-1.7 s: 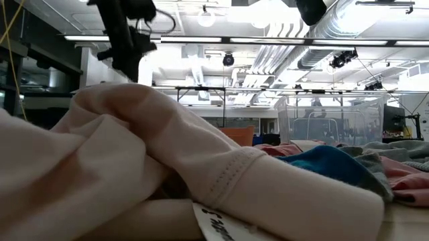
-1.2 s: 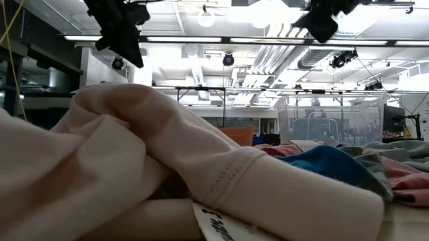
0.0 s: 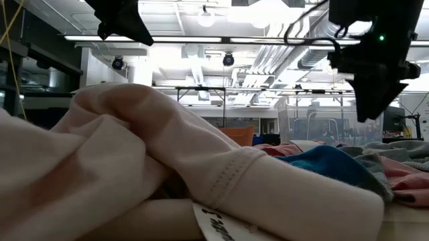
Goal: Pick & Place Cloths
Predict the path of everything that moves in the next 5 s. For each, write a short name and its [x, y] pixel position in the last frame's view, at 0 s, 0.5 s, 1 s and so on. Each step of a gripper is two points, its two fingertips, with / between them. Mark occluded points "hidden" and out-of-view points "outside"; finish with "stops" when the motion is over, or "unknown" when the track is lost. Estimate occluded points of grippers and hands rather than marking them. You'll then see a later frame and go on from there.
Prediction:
light gray sock: [400, 152] [400, 153] [401, 154] [402, 153] [385, 143] [342, 112] [288, 68] [267, 54] [250, 45] [236, 36] [233, 36]
robot's left gripper: [154, 43]/[154, 43] [154, 43]/[154, 43] [154, 43]/[154, 43] [154, 43]/[154, 43] [154, 43]/[155, 42] [176, 33]/[177, 33] [203, 25]/[206, 23] [209, 32]/[220, 24] [218, 29]/[231, 21] [223, 25]/[234, 14] [228, 14]/[237, 1]
robot's right gripper: [363, 120]/[374, 117] [391, 148]/[403, 140] [388, 162]/[401, 155] [393, 160]/[396, 158] [385, 151]/[385, 151] [328, 86]/[328, 87] [288, 40]/[288, 40] [271, 32]/[271, 32] [252, 27]/[252, 27] [243, 9]/[243, 9] [243, 7]/[243, 7]

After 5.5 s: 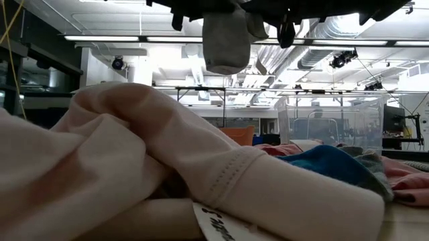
light gray sock: [230, 37] [228, 35] [210, 70] [207, 96] [217, 118] [219, 123] [217, 131] stops
robot's left gripper: [232, 8]/[232, 7] [228, 14]/[229, 14] [215, 52]/[215, 52] [212, 81]/[213, 81] [221, 102]/[221, 102] [221, 109]/[222, 109] [214, 107]/[220, 111] [206, 96]/[212, 97] [190, 78]/[194, 76] [183, 68]/[185, 67] [183, 66]/[186, 65]
robot's right gripper: [243, 10]/[243, 10] [249, 8]/[249, 21] [269, 10]/[268, 28] [271, 13]/[269, 31] [271, 16]/[270, 33] [272, 18]/[270, 35] [272, 18]/[270, 35] [273, 20]/[271, 37] [313, 48]/[307, 68] outside outside

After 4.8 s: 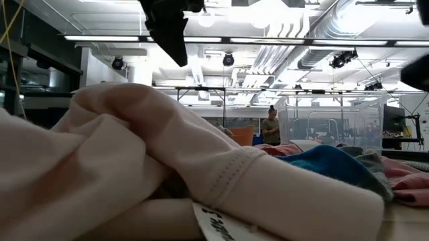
gray ribbed sock: [421, 167] [421, 167] [421, 167] hidden hidden [279, 73] [278, 75] [278, 67] [291, 47] [275, 28] [263, 21]
robot's left gripper: [183, 66]/[186, 65] [184, 66]/[187, 65] [185, 65]/[188, 64] [195, 61]/[199, 59] [220, 45]/[225, 42] [231, 48]/[236, 45] [237, 71]/[243, 67] [238, 73]/[245, 65] [248, 51]/[256, 37] [254, 37]/[261, 15] [260, 18]/outside
robot's right gripper: outside outside outside [420, 110]/[419, 111] [321, 81]/[321, 81] [288, 63]/[288, 63] [284, 69]/[284, 69] [282, 64]/[282, 64] [298, 38]/[298, 38] outside outside

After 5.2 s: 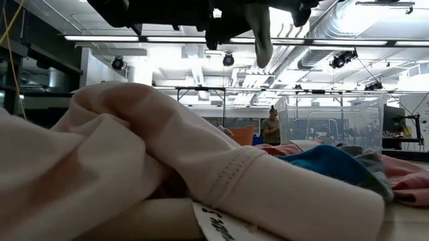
gray ribbed sock: [259, 20] [255, 24] [251, 28] [247, 32] [247, 32] [246, 35] [235, 48] [223, 67] [223, 91] [224, 112] [226, 122]
robot's left gripper: [259, 19]/outside [256, 24]/[262, 1] [256, 29]/[256, 27] [255, 33]/[255, 33] [255, 33]/[255, 33] [254, 37]/[254, 37] [240, 67]/[240, 66] [222, 84]/[222, 84] [216, 107]/[217, 107] [211, 124]/[211, 124] [210, 123]/[215, 126]
robot's right gripper: outside outside outside outside/[245, 5] [248, 6]/[249, 10] [251, 8]/[253, 16] [290, 10]/[298, 20] [297, 16]/[304, 25] [298, 17]/[304, 26] stops

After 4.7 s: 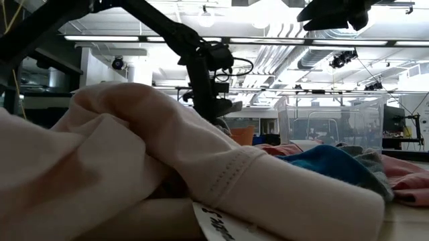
gray ribbed sock: [224, 116] [227, 127] [227, 130] stops
robot's left gripper: [211, 125]/[211, 125] [207, 122]/[216, 127] [206, 114]/[216, 117] [206, 113]/[218, 115] [206, 118]/[220, 116] [208, 122]/[222, 120] [211, 96]/[223, 90] [181, 75]/[191, 77] [146, 84]/[159, 93] [156, 103]/[170, 97] [176, 87]/[187, 72]
robot's right gripper: [299, 20]/[305, 28] [299, 20]/[305, 29] [299, 20]/[305, 29] [299, 20]/[305, 29] [299, 20]/[305, 29] [299, 20]/[305, 29] [308, 33]/[308, 43] [335, 94]/[323, 95] [320, 130]/[309, 126] [302, 154]/[289, 150] [302, 167]/[296, 166]

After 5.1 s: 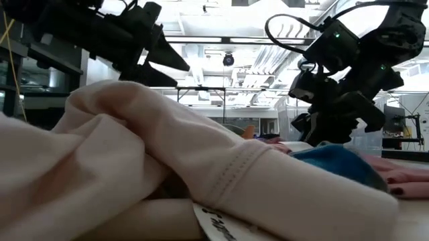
coral red cloth: [358, 167] [338, 158] [299, 107] [292, 58] [311, 57] [320, 84] [319, 113] [321, 124] [322, 129] [321, 135] [320, 138]
teal and gray sock: [336, 167] [321, 161] [288, 136] [280, 150] [280, 155] stops
robot's left gripper: [178, 81]/[189, 66] [176, 81]/[188, 67] [176, 82]/[188, 68] [175, 85]/[187, 71] [175, 85]/[187, 71] [175, 85]/[187, 70] [176, 86]/[188, 70] [175, 87]/[187, 71] [174, 90]/[186, 74] stops
robot's right gripper: [299, 165]/[296, 165] [296, 141]/[296, 141] [295, 61]/[295, 61] [300, 15]/[300, 15] [319, 23]/[319, 23] [322, 48]/[322, 48] [319, 81]/[319, 81] [325, 96]/[326, 96] [318, 105]/[320, 105] [313, 101]/[324, 100] [306, 76]/[315, 83]

